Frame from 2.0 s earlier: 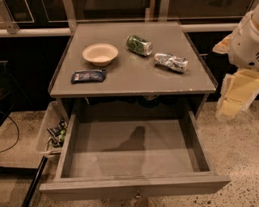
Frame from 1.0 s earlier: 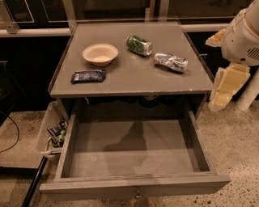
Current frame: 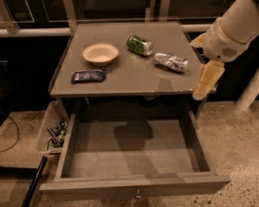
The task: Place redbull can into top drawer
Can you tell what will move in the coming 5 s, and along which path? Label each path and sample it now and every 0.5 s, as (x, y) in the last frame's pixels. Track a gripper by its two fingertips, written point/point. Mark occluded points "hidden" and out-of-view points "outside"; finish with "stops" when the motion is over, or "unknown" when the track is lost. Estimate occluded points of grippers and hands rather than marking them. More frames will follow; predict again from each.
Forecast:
robot gripper: (196, 98)/(190, 44) (191, 93)/(191, 42) (183, 85)/(188, 41) (176, 79)/(183, 41) (169, 76)/(178, 42) (166, 78)/(175, 44) (162, 79)/(172, 46) (161, 74)/(169, 50) (161, 70)/(167, 54) stops

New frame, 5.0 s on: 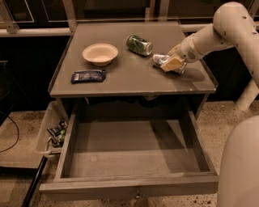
silver Red Bull can: (169, 64) (168, 65) (170, 66) (174, 81) (177, 110) (175, 112) (169, 117) (157, 128) (151, 135) (149, 140) (148, 142)
robot gripper: (161, 68)/(167, 54) (161, 71)/(165, 55) (163, 71)/(166, 55) (167, 88)/(170, 70) (171, 119)/(172, 99) (169, 122)/(170, 102) (163, 126)/(165, 107) (151, 137)/(153, 119) (145, 143)/(148, 125) (143, 147)/(147, 129) (141, 149)/(146, 131)

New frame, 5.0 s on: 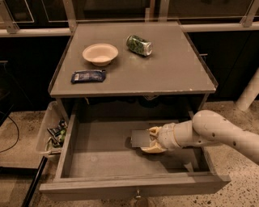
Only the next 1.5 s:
silver Red Bull can: (148, 142) (147, 144) (147, 146) (147, 147)
robot gripper: (141, 149)/(146, 131) (142, 155)/(145, 129) (146, 163)/(146, 121) (156, 158)/(154, 109)

